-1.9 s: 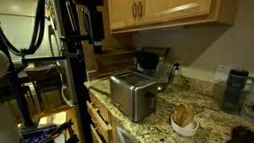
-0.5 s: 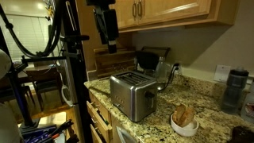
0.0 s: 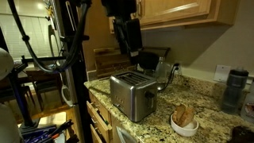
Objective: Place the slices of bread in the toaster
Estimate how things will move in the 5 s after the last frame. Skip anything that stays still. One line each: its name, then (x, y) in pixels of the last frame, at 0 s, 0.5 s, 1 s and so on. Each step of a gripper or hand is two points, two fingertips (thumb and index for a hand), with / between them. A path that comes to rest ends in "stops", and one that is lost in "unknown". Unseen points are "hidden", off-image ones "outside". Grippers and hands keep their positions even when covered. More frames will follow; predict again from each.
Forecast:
gripper: (135, 64)/(125, 54) (155, 78)/(141, 65) (195, 87)/(168, 71) (215, 99)/(185, 81) (220, 104)/(190, 86) (223, 105)/(195, 87) (214, 107)/(190, 90) (212, 107)/(189, 90) (202, 104)/(182, 89) (204, 113)/(184, 97) (204, 119)/(184, 102)

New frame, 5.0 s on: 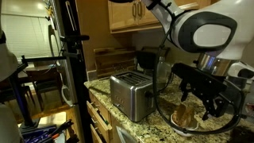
human hand on the left: outside (34, 72)/(37, 74) (39, 71)/(42, 73) (39, 70)/(42, 72) (34, 70)/(38, 72) (35, 69)/(39, 71) outside outside outside outside outside
human hand on the right: outside (48, 63)/(52, 64) outside outside outside outside outside (39, 67)/(41, 70) outside outside outside
gripper: (204, 119)/(184, 102) (204, 121)/(184, 104) (205, 124)/(185, 106) (204, 127)/(185, 110) (204, 124)/(186, 108) (201, 120)/(184, 105) (203, 119)/(185, 104) (208, 119)/(188, 105) (207, 123)/(187, 109) (203, 123)/(189, 112) (197, 120)/(193, 116)

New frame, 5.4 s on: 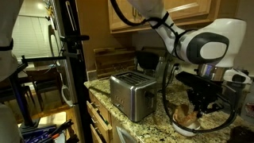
slice of bread: (190, 120) (192, 117) (193, 117) (195, 117) (197, 117) (198, 114) (200, 107) (203, 100) (207, 98) (211, 95) (210, 87)
gripper: (199, 117)/(196, 115) (202, 114)/(199, 112) (202, 114)/(199, 111) (205, 114)/(201, 112) (206, 113)/(203, 111) (208, 109)/(205, 108) (211, 99)/(207, 97) (213, 94)/(210, 93) (218, 96)/(214, 95) (223, 89)/(218, 88) (224, 82)/(220, 81)

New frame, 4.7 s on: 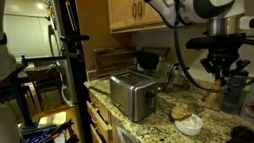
slice of bread: (212, 92) (209, 85) (206, 77) (197, 74) (187, 72) (176, 68) (167, 69) (163, 65) (158, 63) (152, 64) (146, 64)
gripper: (224, 85)/(219, 84) (224, 80)/(220, 79) (216, 70)/(212, 69) (207, 68)/(203, 67) (197, 65)/(193, 64) (184, 60)/(182, 60) (176, 60)/(173, 60) (171, 57)/(169, 57) (165, 55)/(162, 55) (157, 54)/(155, 54) (151, 57)/(148, 56)

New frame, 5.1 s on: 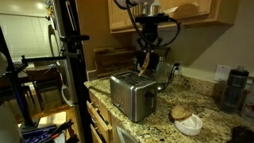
slice of bread: (145, 64) (144, 66) (143, 68) (144, 68) (143, 69) (142, 70) (140, 72) (139, 74) (138, 76) (137, 81) (136, 85)
gripper: (150, 57)/(148, 57) (148, 58)/(146, 58) (147, 61)/(144, 61) (147, 60)/(145, 60) (147, 59)/(145, 60) (144, 61)/(142, 62) (142, 63)/(140, 64) (140, 66)/(138, 66) (139, 68)/(137, 68) (141, 67)/(135, 68) (147, 65)/(134, 66)

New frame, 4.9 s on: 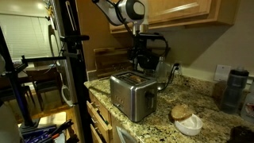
gripper: (146, 66)/(134, 67) (152, 65)/(138, 65) (160, 64)/(144, 64) (167, 69)/(150, 67) (174, 74)/(157, 70) (180, 77)/(163, 72) (184, 81)/(167, 74) (184, 89)/(169, 81) (182, 97)/(169, 89) (180, 98)/(174, 94) (179, 100)/(178, 99)

